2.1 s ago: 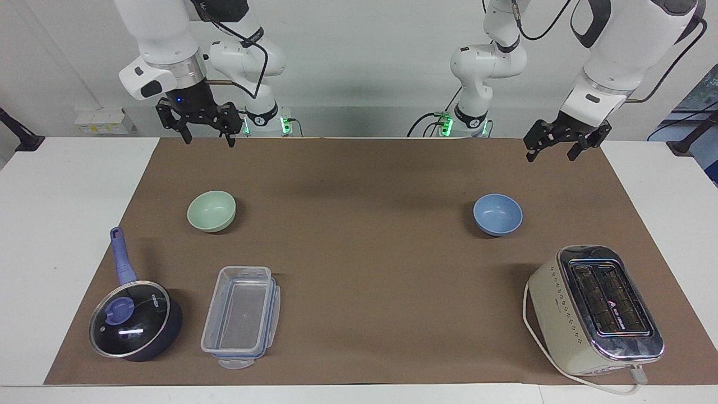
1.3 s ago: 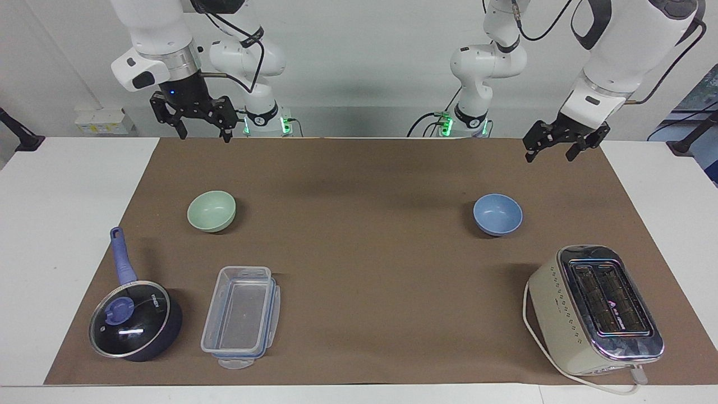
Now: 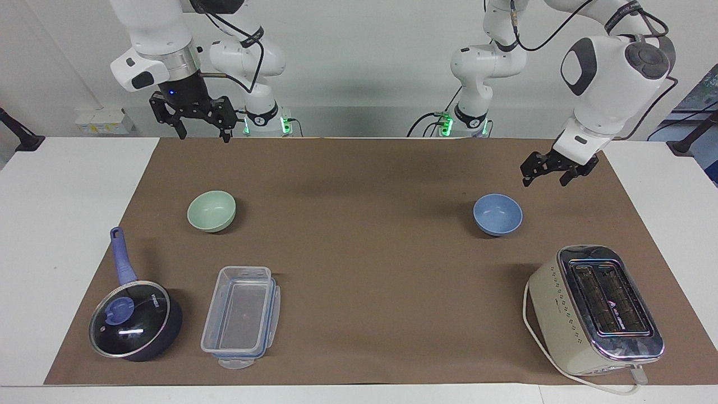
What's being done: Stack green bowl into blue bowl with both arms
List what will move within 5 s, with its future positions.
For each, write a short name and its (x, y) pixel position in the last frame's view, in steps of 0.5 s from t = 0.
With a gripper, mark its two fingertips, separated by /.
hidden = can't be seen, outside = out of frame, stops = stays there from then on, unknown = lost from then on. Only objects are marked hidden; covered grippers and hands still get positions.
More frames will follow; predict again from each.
blue bowl: (497, 214) (497, 214) (497, 214) (495, 211) (491, 204) (474, 193) (451, 192) (401, 194) (387, 193) stops
left gripper: (183, 139)/(227, 143) (183, 139)/(227, 143) (183, 139)/(227, 143) (183, 139)/(227, 143) (182, 139)/(226, 143) (178, 139)/(222, 144) (173, 141)/(217, 146) (156, 166)/(199, 168) (165, 190)/(205, 191) (171, 215)/(208, 214) (177, 218)/(208, 217)
right gripper: (525, 186)/(563, 185) (511, 199)/(543, 204) (505, 207)/(531, 210) (503, 212)/(518, 212) (504, 208)/(511, 208) (488, 199)/(495, 197) (467, 198)/(473, 196) (416, 197)/(423, 196) (402, 197)/(409, 196) (401, 201)/(413, 204) (440, 200)/(463, 204)

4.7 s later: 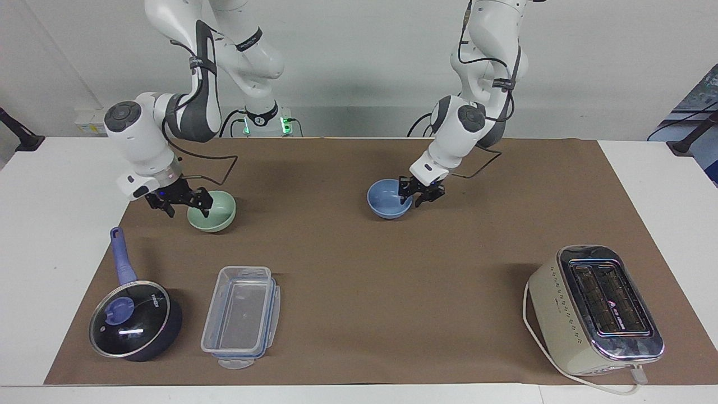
green bowl: (211, 211) (211, 211) (212, 211) (219, 206) (232, 187) (263, 182) (360, 170) (382, 182) (391, 191) stops
left gripper: (172, 217)/(208, 215) (180, 219)/(208, 217) (188, 220)/(206, 217) (196, 210)/(203, 207) (207, 193)/(213, 188) (237, 188)/(244, 184) (335, 179)/(342, 174) (359, 190)/(366, 184) (367, 199)/(376, 192) (364, 202)/(376, 195) (344, 201)/(378, 192)
right gripper: (402, 203)/(417, 206) (463, 199)/(491, 202) (514, 187)/(553, 190) (537, 163)/(579, 165) (551, 164)/(592, 164) stops

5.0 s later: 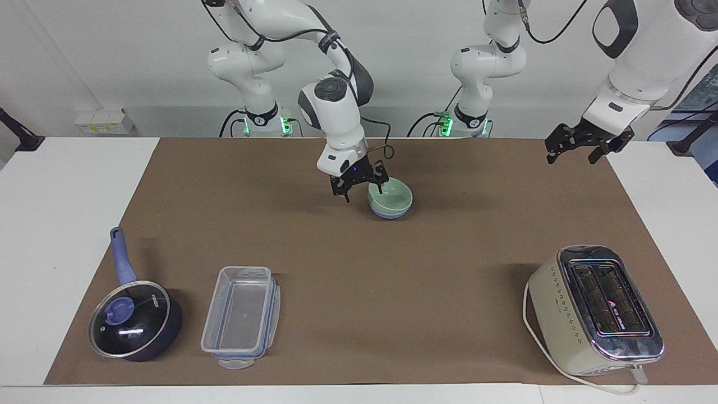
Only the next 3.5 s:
left gripper: (348, 202)/(381, 193) (275, 184)/(315, 181) (229, 168)/(271, 169) (217, 161)/(261, 163) (213, 159)/(257, 162) (198, 155)/(243, 158) (180, 143)/(226, 147) (172, 134)/(217, 138)

